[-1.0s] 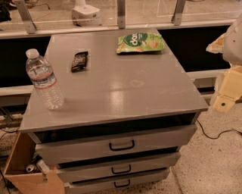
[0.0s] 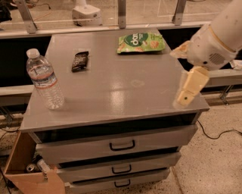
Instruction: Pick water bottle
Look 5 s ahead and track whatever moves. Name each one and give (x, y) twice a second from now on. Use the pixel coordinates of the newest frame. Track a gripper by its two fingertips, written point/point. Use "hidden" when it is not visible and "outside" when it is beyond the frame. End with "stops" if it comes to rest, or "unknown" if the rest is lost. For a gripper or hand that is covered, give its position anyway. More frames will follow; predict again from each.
clear plastic water bottle: (45, 80) (45, 80) (45, 80) (45, 80) (45, 80) (45, 80) (45, 80) (45, 80) (43, 80) (45, 78) (50, 74)
robot gripper: (171, 54)/(176, 106) (143, 56)/(148, 103) (126, 56)/(132, 103) (110, 57)/(114, 102) (92, 58)/(93, 101) (76, 59)/(74, 100) (64, 61)/(61, 102) (51, 66)/(48, 103) (42, 75)/(38, 101) (43, 78)/(39, 96) (48, 76)/(43, 91)

